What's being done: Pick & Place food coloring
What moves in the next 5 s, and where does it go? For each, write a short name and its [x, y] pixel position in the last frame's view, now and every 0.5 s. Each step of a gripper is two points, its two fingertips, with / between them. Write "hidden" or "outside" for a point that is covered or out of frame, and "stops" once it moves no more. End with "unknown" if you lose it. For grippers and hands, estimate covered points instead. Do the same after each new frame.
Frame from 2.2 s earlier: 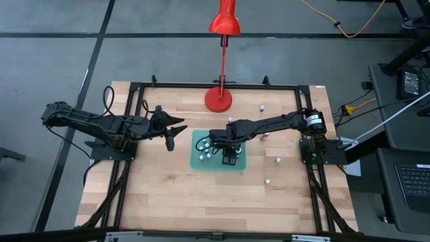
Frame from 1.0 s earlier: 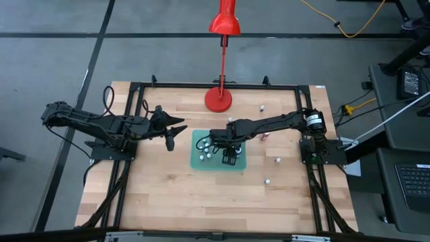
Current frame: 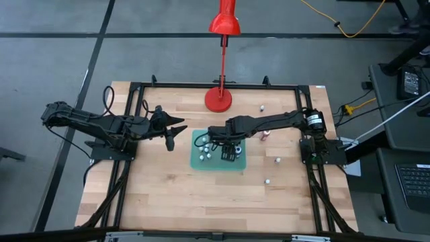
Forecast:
robot's right gripper: [227, 148]/[229, 138] [228, 151]/[230, 140] [249, 159]/[253, 147] [253, 182]/[256, 170] [253, 185]/[258, 175] [254, 185]/[257, 175] [259, 170]/[261, 159] [270, 171]/[272, 160] [267, 174]/[271, 164] [264, 175]/[268, 166] [269, 188]/[277, 179]

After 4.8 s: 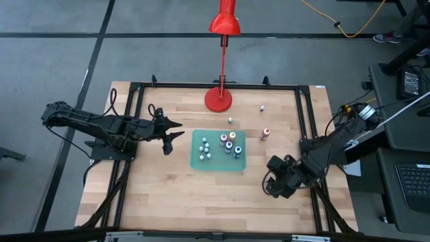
small white-capped food coloring bottle: hidden hidden hidden [267, 182] [267, 182] [267, 182] [266, 183] [260, 175] [252, 166] [239, 151] [232, 141]
robot's left gripper: [183, 126]/[185, 132] [182, 126]/[184, 132] [183, 126]/[185, 132] [183, 126]/[185, 132] [183, 126]/[185, 132] [183, 125]/[185, 131] [183, 125]/[185, 131] [183, 128]/[185, 134] [193, 130]/[193, 137] [207, 134]/[203, 148] [222, 135]/[219, 146]
robot's right gripper: [267, 182]/[273, 174] [266, 189]/[276, 178] [264, 191]/[273, 181] [261, 186]/[270, 177] [263, 184]/[269, 179] [264, 186]/[269, 181] [265, 186]/[268, 183] [261, 192]/[263, 189] [252, 178]/[253, 175] [235, 157]/[236, 153] [229, 141]/[229, 138]

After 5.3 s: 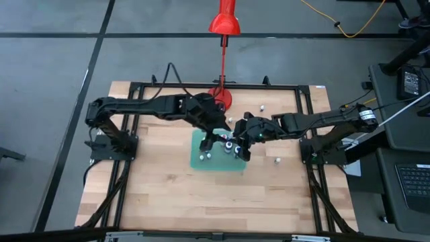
small white-capped food coloring bottle: [230, 136] [228, 134] [227, 133] [226, 133] [226, 133] [222, 131] [208, 128] [199, 138] [205, 146] [214, 150] [216, 156]
robot's left gripper: [230, 131]/[228, 141] [233, 132]/[231, 140] [233, 133]/[231, 138] [233, 135]/[232, 139] [233, 135]/[232, 138] [231, 132]/[230, 135] [212, 129]/[211, 132] [204, 139]/[202, 142] [213, 147]/[212, 149] [220, 152]/[219, 154] [221, 156]/[221, 158]
robot's right gripper: [229, 140]/[230, 137] [229, 140]/[230, 136] [229, 140]/[230, 136] [230, 140]/[230, 136] [230, 140]/[230, 136] [231, 142]/[232, 135] [241, 140]/[244, 133] [242, 149]/[244, 142] [249, 137]/[252, 130] [253, 138]/[255, 130] [253, 140]/[254, 132]

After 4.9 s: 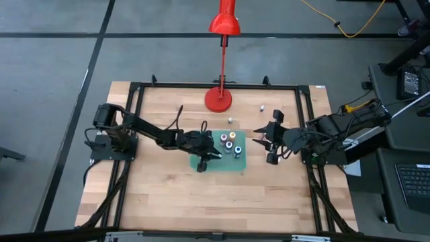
robot's left gripper: [221, 155]/[221, 158] [221, 157]/[220, 159] [220, 156]/[220, 159] [220, 157]/[219, 160] [219, 158]/[218, 160] [219, 158]/[219, 161] [219, 157]/[219, 162] [220, 158]/[219, 162] [219, 151]/[218, 155] [207, 132]/[208, 137] [201, 140]/[202, 144]
robot's right gripper: [253, 140]/[254, 132] [253, 140]/[254, 132] [253, 140]/[254, 132] [253, 140]/[254, 132] [253, 140]/[254, 132] [253, 140]/[254, 132] [253, 140]/[254, 132] [253, 141]/[254, 133] [254, 141]/[256, 133] [254, 131]/[256, 124] [255, 117]/[258, 108]

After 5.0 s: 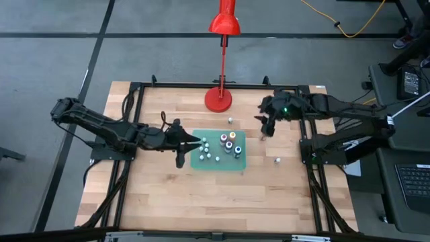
robot's left gripper: [201, 140]/[202, 144] [196, 136]/[196, 141] [185, 117]/[187, 121] [187, 103]/[189, 107] [195, 104]/[196, 107] [197, 106]/[199, 109] [197, 106]/[199, 109] [197, 104]/[199, 107] [196, 101]/[198, 104] stops
robot's right gripper: [255, 117]/[258, 108] [263, 100]/[271, 91] [259, 103]/[268, 97] [256, 94]/[265, 87] [258, 103]/[264, 94] [258, 106]/[264, 99] [264, 103]/[272, 97] [264, 109]/[272, 103] [262, 113]/[269, 107] [259, 115]/[266, 109] [260, 113]/[265, 109]

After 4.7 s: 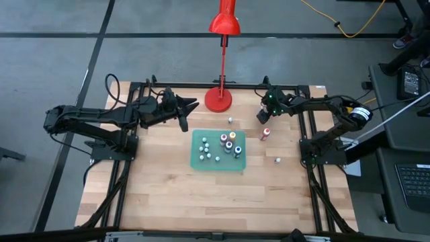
small white-capped food coloring bottle: [262, 108] [262, 108] [262, 108] [262, 108] [261, 107] [258, 103] [250, 101] [238, 105] [226, 110] [220, 112] [220, 112]
robot's left gripper: [197, 100]/[199, 103] [197, 98]/[199, 101] [197, 98]/[199, 101] [197, 98]/[199, 101] [196, 99]/[198, 103] [197, 103]/[198, 106] [206, 98]/[207, 104] [217, 104]/[217, 112] [220, 110]/[220, 118] [220, 108]/[221, 114] [222, 112]/[223, 118]
robot's right gripper: [260, 115]/[266, 109] [260, 112]/[264, 109] [260, 112]/[263, 109] [261, 112]/[263, 110] [259, 111]/[261, 109] [258, 111]/[259, 109] [248, 103]/[248, 101] [230, 115]/[230, 112] [222, 116]/[222, 113] stops

